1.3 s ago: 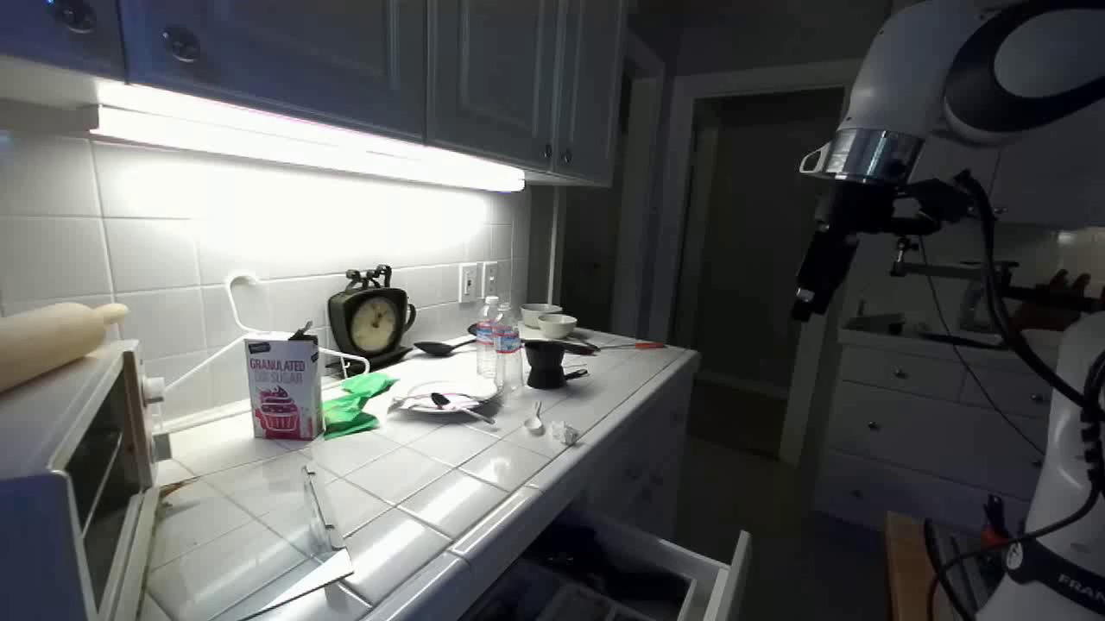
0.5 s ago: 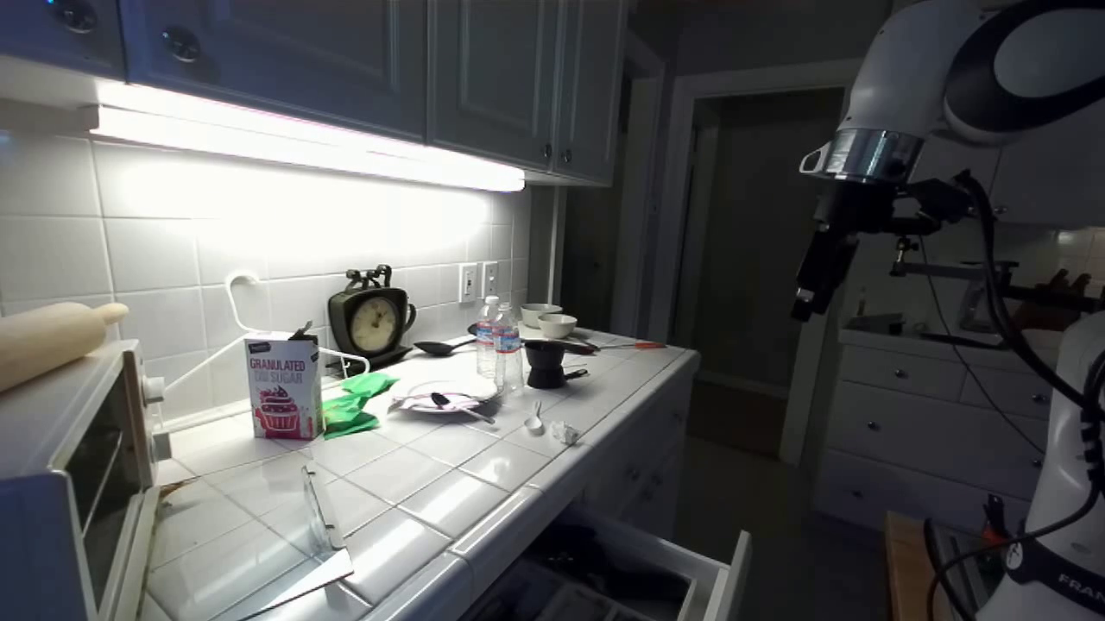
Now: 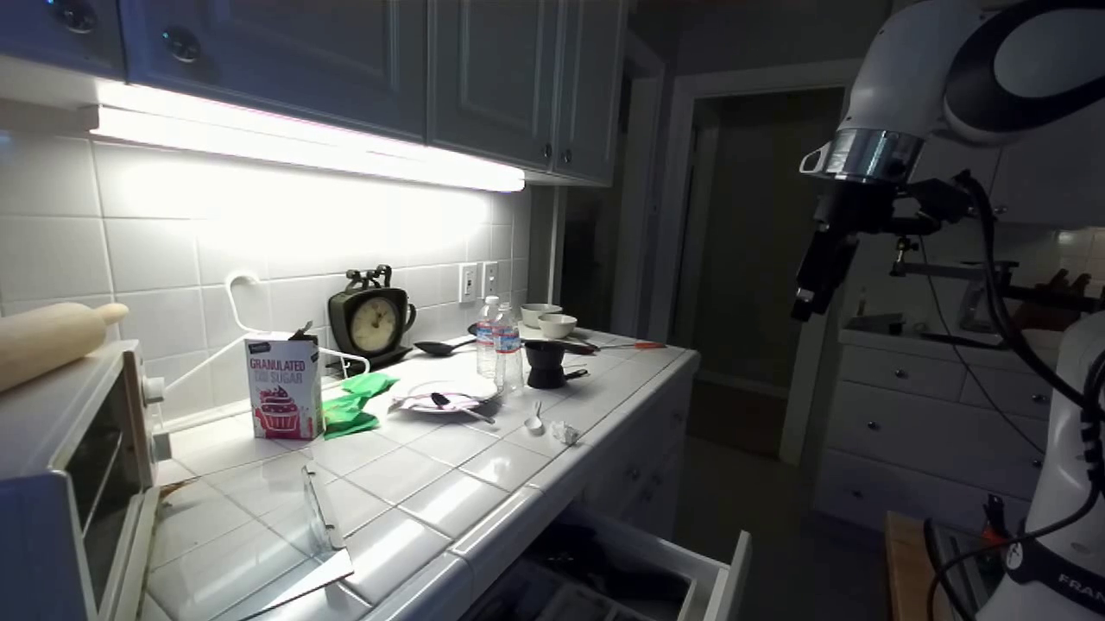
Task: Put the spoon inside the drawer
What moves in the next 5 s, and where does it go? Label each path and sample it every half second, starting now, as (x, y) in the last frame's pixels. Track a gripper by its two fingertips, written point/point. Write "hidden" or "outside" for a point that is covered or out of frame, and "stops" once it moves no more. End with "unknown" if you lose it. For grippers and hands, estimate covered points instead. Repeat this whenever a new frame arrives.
gripper: (813, 311)/(796, 317) (786, 311)/(759, 312) (722, 322)/(700, 317) (703, 347)/(695, 340) (703, 347)/(695, 339) (703, 347)/(695, 339) (703, 347)/(695, 339) (699, 343)/(690, 336) (677, 351)/(663, 349) (670, 378)/(660, 383) (655, 379)/(647, 387)

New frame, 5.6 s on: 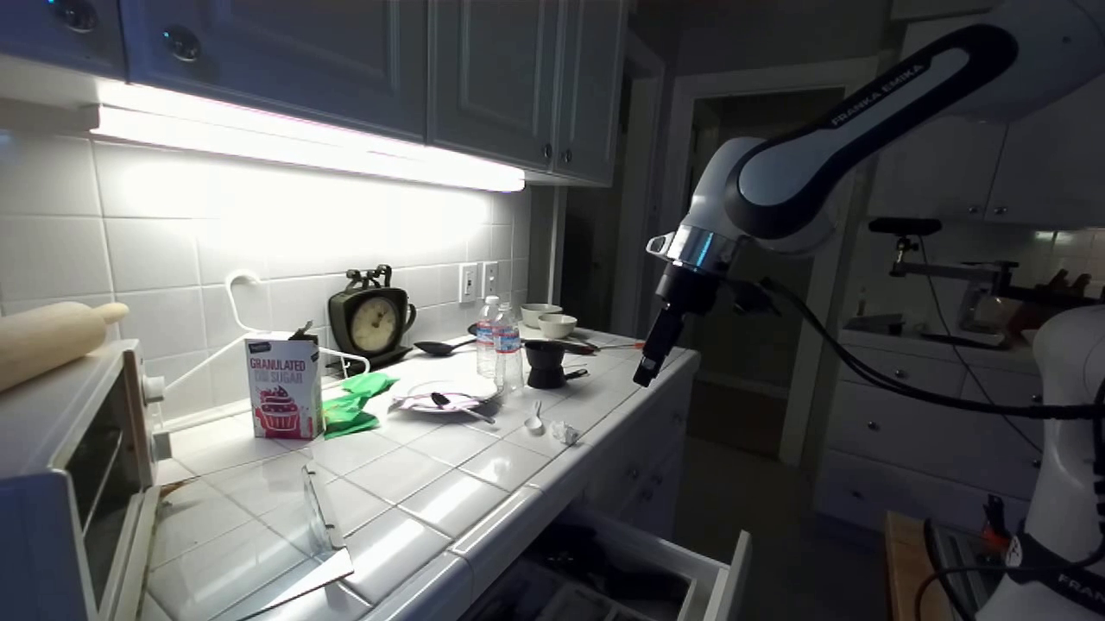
gripper: (648, 375)/(640, 383) (622, 372)/(608, 382) (588, 379)/(579, 396) (565, 383)/(556, 403) (565, 382)/(555, 401) (565, 382)/(555, 401) (553, 381)/(537, 401) (527, 388)/(509, 409) (504, 398)/(486, 421) (496, 404)/(477, 428) (493, 407)/(473, 430)

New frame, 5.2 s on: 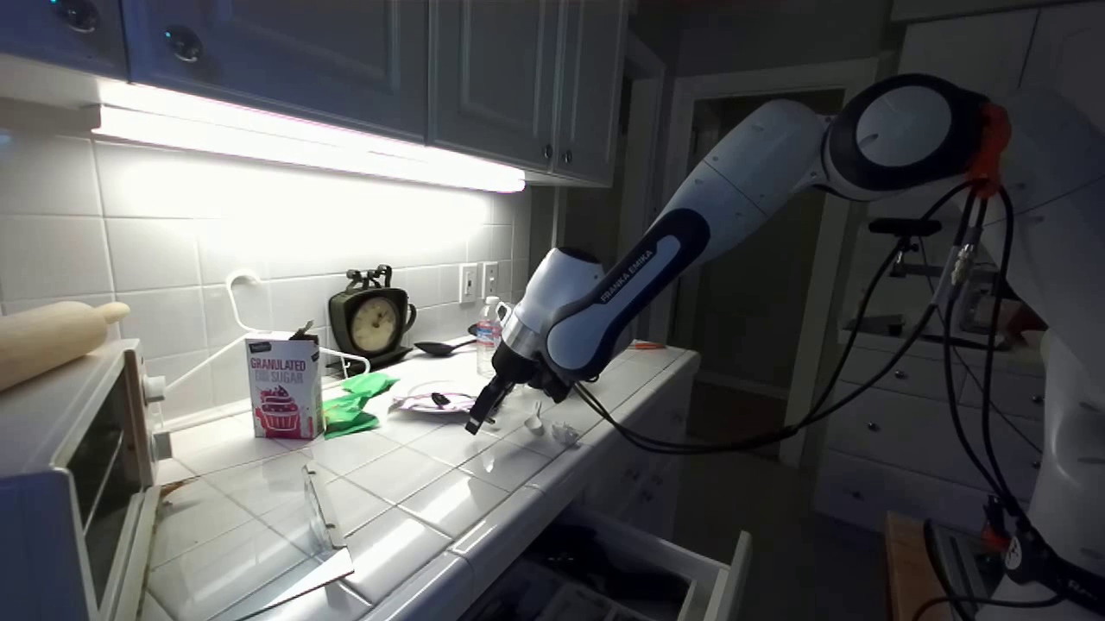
metal spoon with pink handle: (461, 409) (461, 409) (460, 409) (453, 417) (448, 428) stops
gripper: (492, 407)/(471, 429) (482, 415)/(472, 426) (478, 417)/(475, 420) (471, 418)/(469, 421) (470, 407)/(468, 410) (482, 405)/(479, 414) (479, 406)/(473, 430) (467, 406)/(456, 434) (458, 410)/(443, 436) (443, 422)/(433, 436) (435, 429)/(434, 431)

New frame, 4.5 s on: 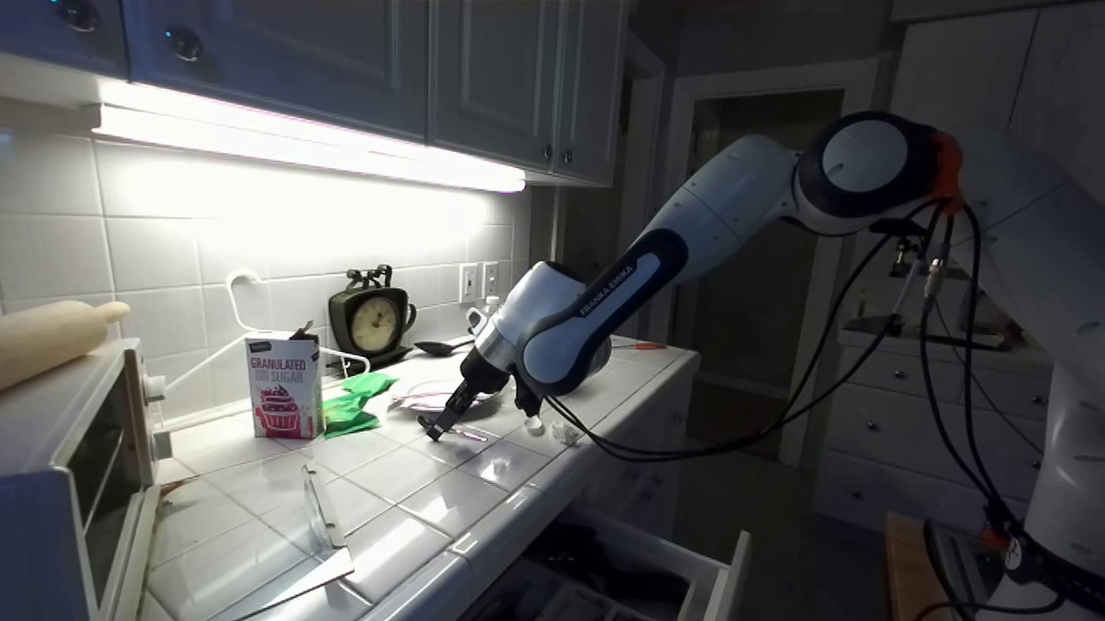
metal spoon with pink handle: (449, 430) (447, 430) (447, 431) (451, 436) (456, 443) (473, 451) (498, 453) (531, 470) (554, 495) (564, 515) (568, 529)
gripper: (442, 423)/(433, 436) (435, 429)/(434, 430) (437, 429)/(436, 431) (446, 430)/(446, 432) (445, 443)/(445, 445) (464, 450)/(465, 452) (491, 457)/(492, 459) (525, 474)/(527, 476) (552, 499)/(556, 500) (560, 520)/(564, 523) (565, 533)/(569, 536)

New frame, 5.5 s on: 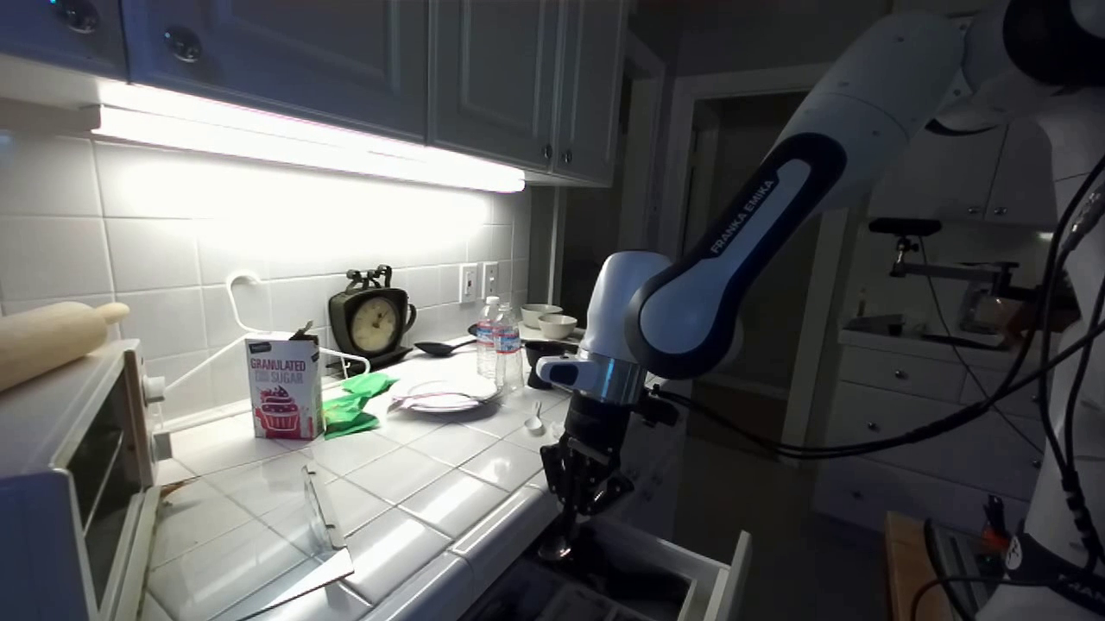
metal spoon with pink handle: (568, 531) (567, 532) (562, 546) (559, 564) (555, 575) (551, 581) (546, 587) hidden hidden hidden hidden
gripper: (565, 533)/(569, 535) (565, 534)/(569, 536) (558, 545)/(561, 548) (555, 565)/(560, 568) (549, 585)/(554, 588) (538, 585)/(542, 588) (534, 588)/(539, 591) (526, 603)/(530, 606) (513, 612)/(517, 615) outside outside

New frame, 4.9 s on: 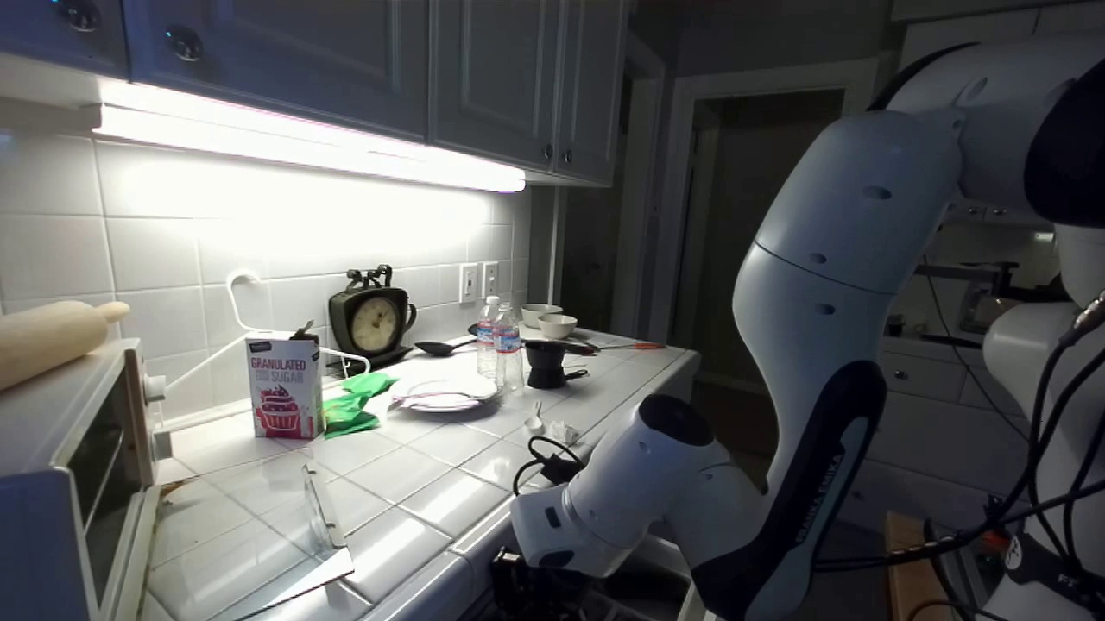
gripper: outside outside outside outside outside outside outside (493, 617)/outside (506, 587)/outside (521, 545)/(539, 612) (523, 515)/(525, 575)

